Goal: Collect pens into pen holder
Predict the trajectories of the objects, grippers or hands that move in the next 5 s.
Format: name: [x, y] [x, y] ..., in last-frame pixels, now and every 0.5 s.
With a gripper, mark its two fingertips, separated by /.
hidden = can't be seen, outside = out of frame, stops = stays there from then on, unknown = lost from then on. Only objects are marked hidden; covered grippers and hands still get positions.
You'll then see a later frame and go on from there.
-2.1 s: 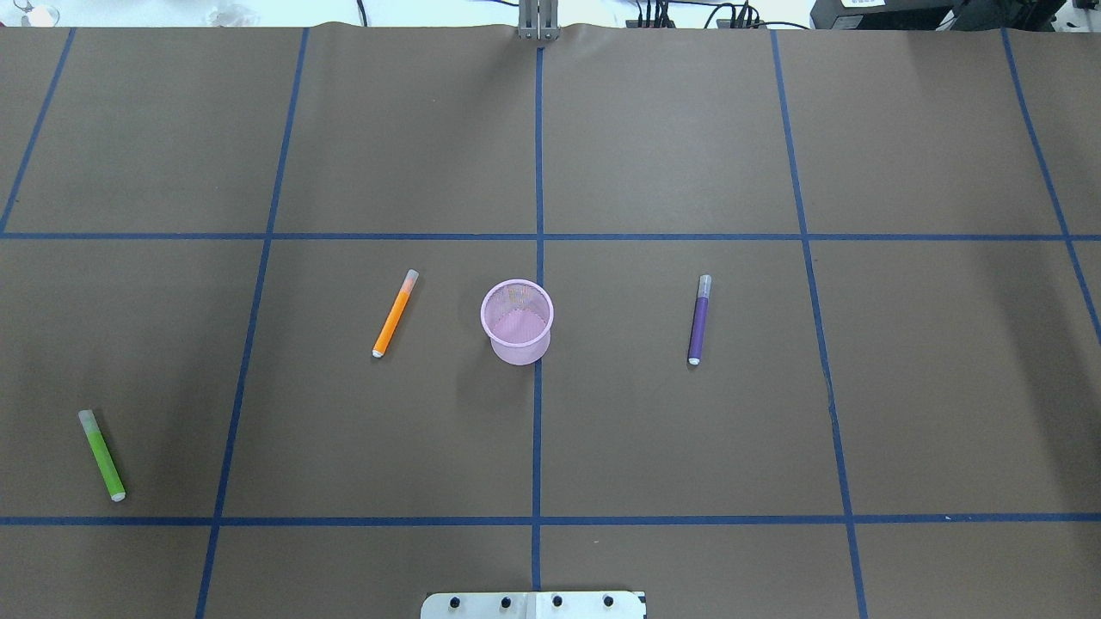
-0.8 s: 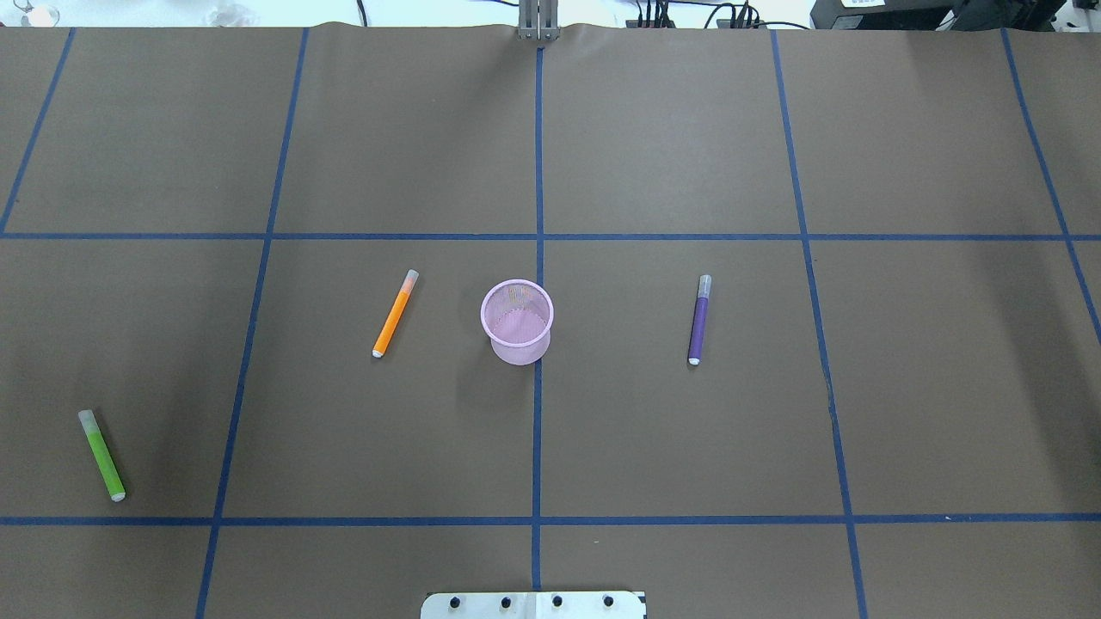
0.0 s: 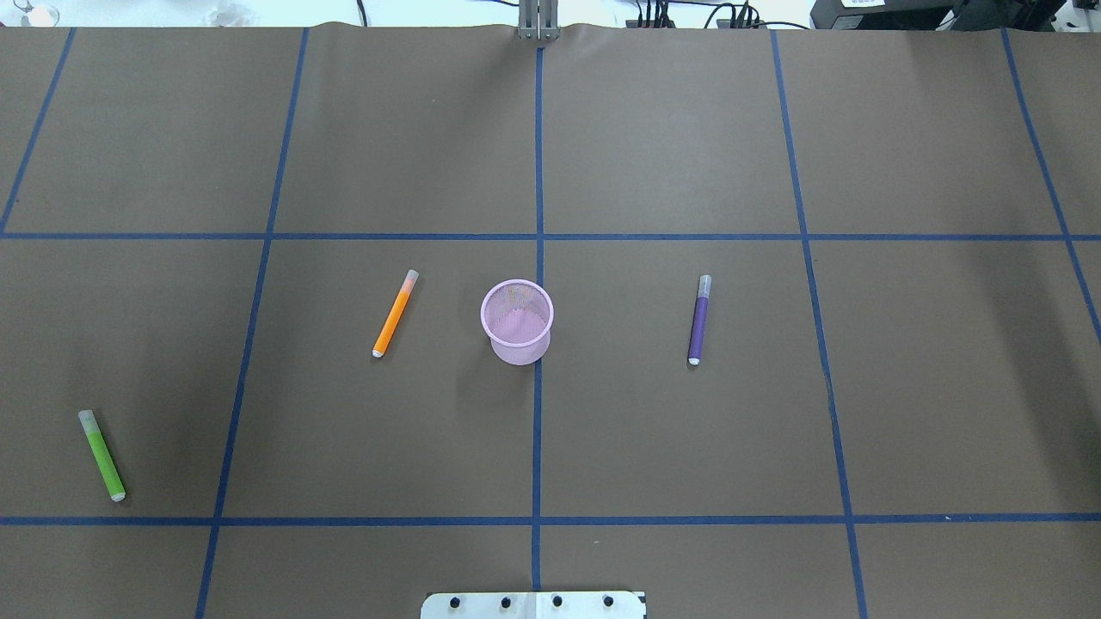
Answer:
robot's left gripper: outside outside outside/[25, 308] [26, 412]/[95, 374] [43, 437]/[112, 400] [51, 442]/[119, 406] [55, 442]/[115, 412] [61, 441]/[112, 414] [69, 438]/[111, 417] [75, 436]/[108, 419] [83, 434]/[103, 424]

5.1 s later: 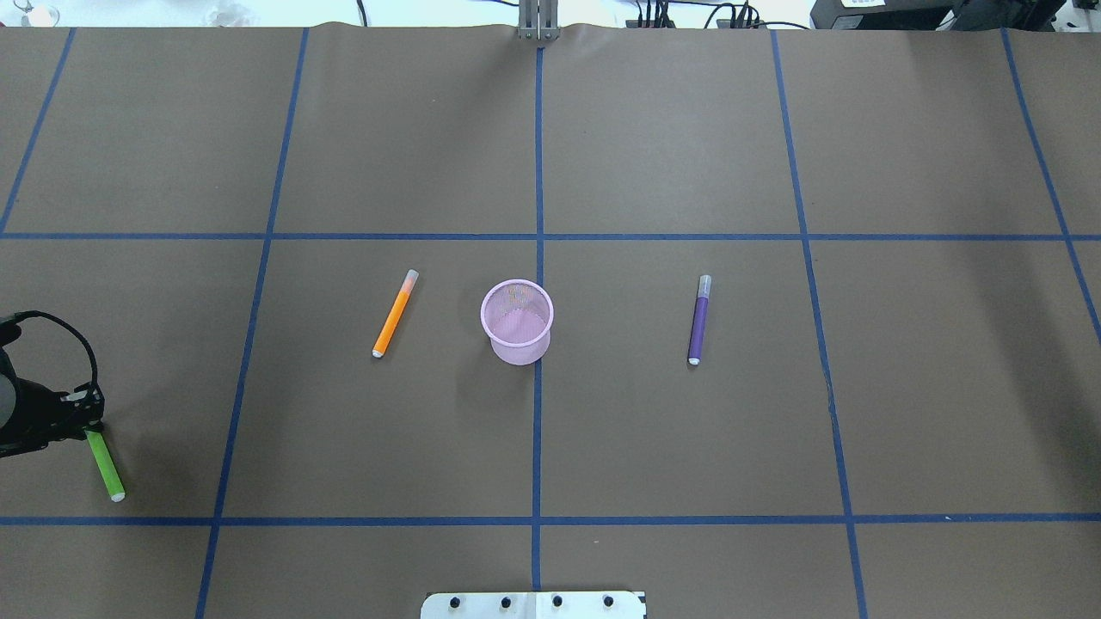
green marker pen: [102, 456] [107, 452] [119, 392] [141, 274] [186, 178] [259, 138] [349, 134] [424, 147] [433, 151] [457, 170] [463, 175]
robot's left gripper: [85, 433]/[101, 425] [93, 429]/[104, 423] [98, 377]/[110, 371] [134, 239]/[146, 238] [184, 119]/[196, 122] [246, 93]/[259, 96] [341, 94]/[353, 94] [417, 109]/[429, 109] [424, 111]/[436, 111] [446, 131]/[458, 131] [461, 140]/[473, 140]

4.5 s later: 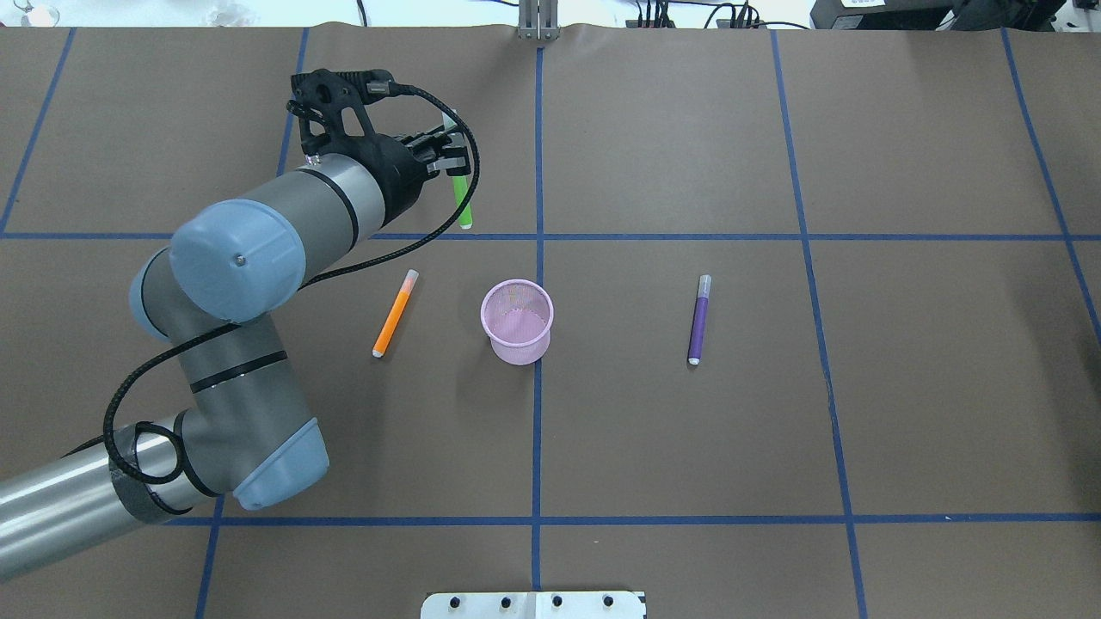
green marker pen: [458, 170] [463, 175] [468, 179] [468, 181] [468, 181] [471, 181] [473, 182] [483, 194] [503, 236] [519, 275] [525, 297]
robot's left gripper: [447, 131]/[459, 131] [462, 140]/[473, 140] [461, 142]/[473, 143] [460, 145]/[472, 145] [461, 146]/[473, 146] [464, 145]/[475, 145] [465, 145]/[477, 146] [477, 156]/[489, 156] [501, 199]/[513, 200] [514, 242]/[526, 244] [521, 267]/[533, 269]

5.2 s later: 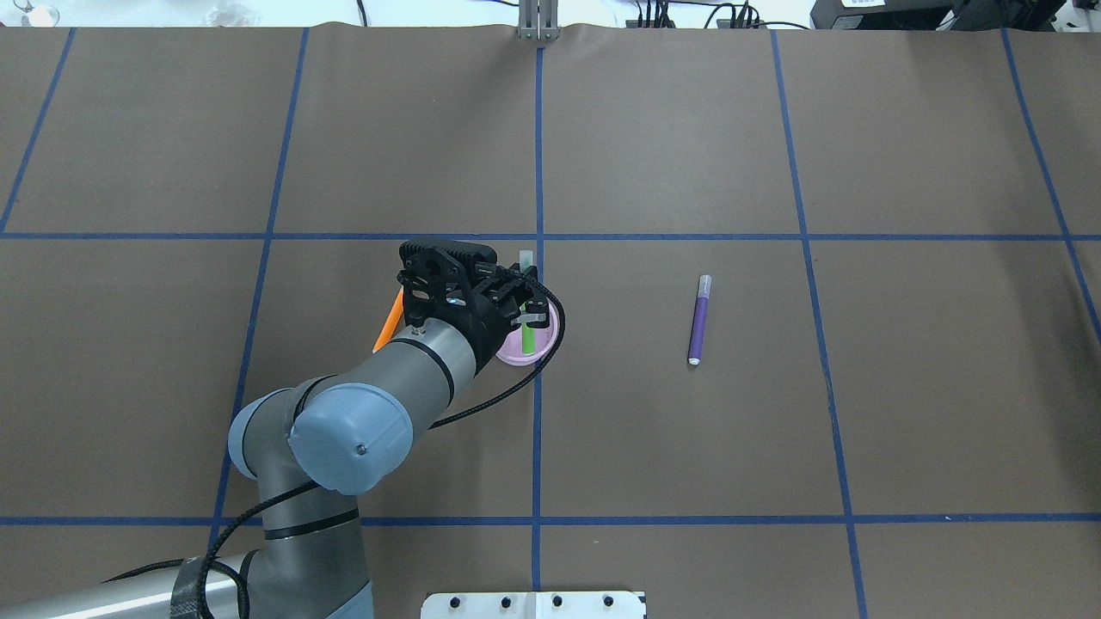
green marker pen: [526, 303] [526, 299] [514, 287] [511, 285] [515, 310] [516, 320] stops
yellow marker pen: hidden hidden hidden hidden hidden hidden [1096, 110] [1049, 91] [987, 66] [933, 60] [897, 66]
robot's left gripper: [523, 270]/[535, 272] [524, 268]/[536, 270] [511, 254]/[523, 256] [507, 253]/[519, 255] [501, 253]/[514, 255] [471, 251]/[535, 262] [418, 231]/[485, 244] [384, 251]/[446, 264] [394, 271]/[452, 284] [385, 282]/[440, 297] [387, 286]/[437, 300]
robot's right gripper: outside outside outside outside outside outside [1099, 100]/outside [1043, 55]/[1052, 52] [973, 39]/[982, 35] [917, 30]/[926, 26] [882, 40]/[891, 36]

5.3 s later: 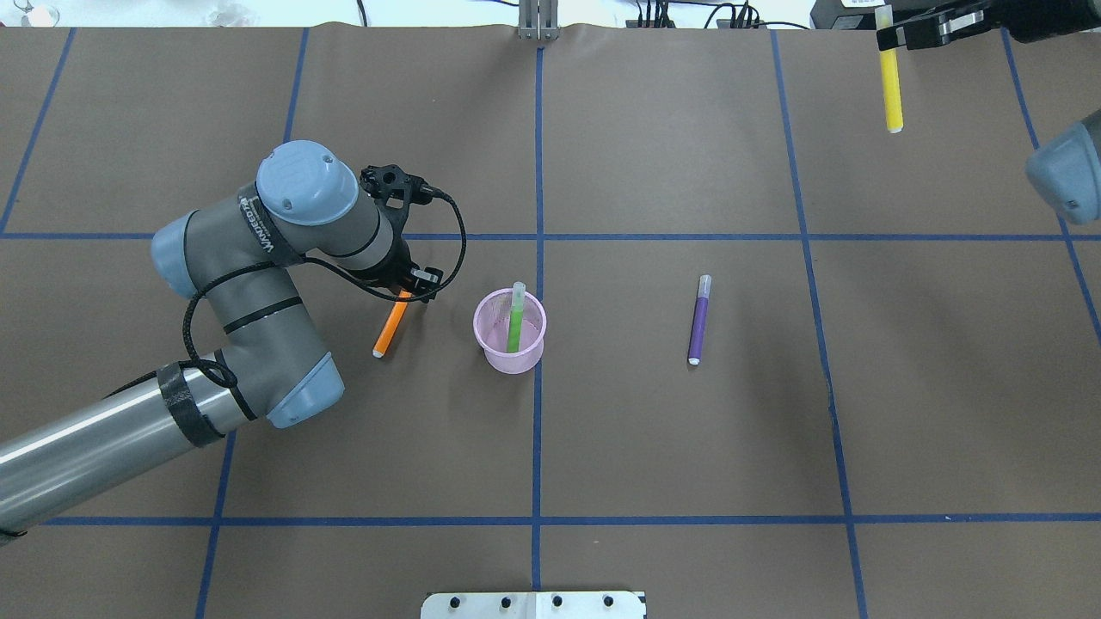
orange marker pen: [396, 313] [397, 314] [388, 282] [378, 246] [368, 211] [355, 180] [347, 164] [342, 163] [341, 162] [343, 158] [352, 138]
yellow marker pen: [889, 69] [889, 69] [836, 76] [778, 83] [711, 98] [603, 153] [528, 205] [492, 251] [494, 273] [499, 291] [506, 318]
robot's left gripper: [401, 289]/[431, 297] [405, 292]/[424, 297] [411, 293]/[421, 295] [391, 249]/[401, 251] [374, 177]/[385, 179] [359, 139]/[370, 140] [352, 137]/[363, 138] [349, 135]/[360, 136] [346, 134]/[358, 135] [347, 133]/[358, 135] [356, 106]/[367, 108]
robot's right gripper: [878, 42]/[887, 38] [878, 41]/[887, 37] [876, 39]/[886, 35] [821, 27]/[830, 24] [695, 72]/[706, 69] [584, 123]/[595, 120] [510, 179]/[522, 175] [483, 226]/[494, 221] [484, 256]/[495, 251] [482, 263]/[498, 255] [471, 271]/[527, 243]

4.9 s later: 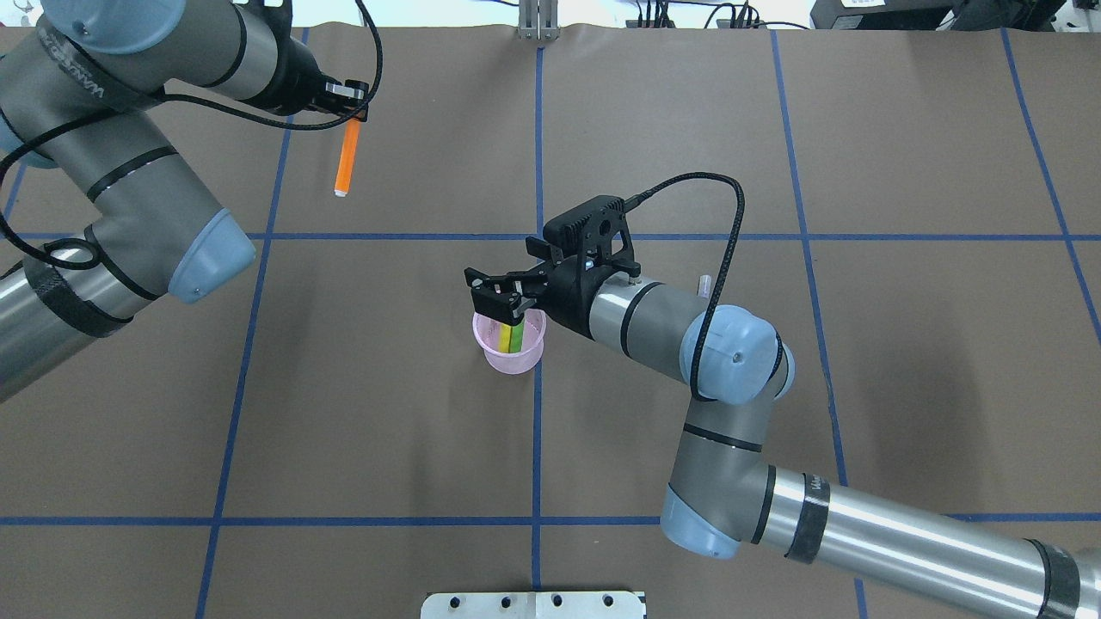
orange marker pen: [351, 143] [368, 120] [432, 151] [471, 213] [490, 237] [502, 246] [509, 254] [504, 257] [502, 266] [499, 280] [496, 298]
robot's left gripper: [355, 113]/[366, 114] [360, 81]/[372, 81] [423, 117]/[434, 116] [475, 181]/[486, 180] [481, 214]/[492, 216] [492, 218]/[503, 219] [506, 219]/[517, 221] [500, 224]/[511, 226] [498, 230]/[508, 232] [500, 242]/[511, 244] [487, 239]/[534, 249]
robot's right gripper: [470, 271]/[521, 245] [537, 230]/[596, 215] [639, 201]/[703, 201] [678, 216]/[743, 233] [679, 229]/[743, 248] [672, 247]/[734, 264] [662, 274]/[722, 289] [660, 280]/[720, 294] [663, 282]/[723, 296] stops

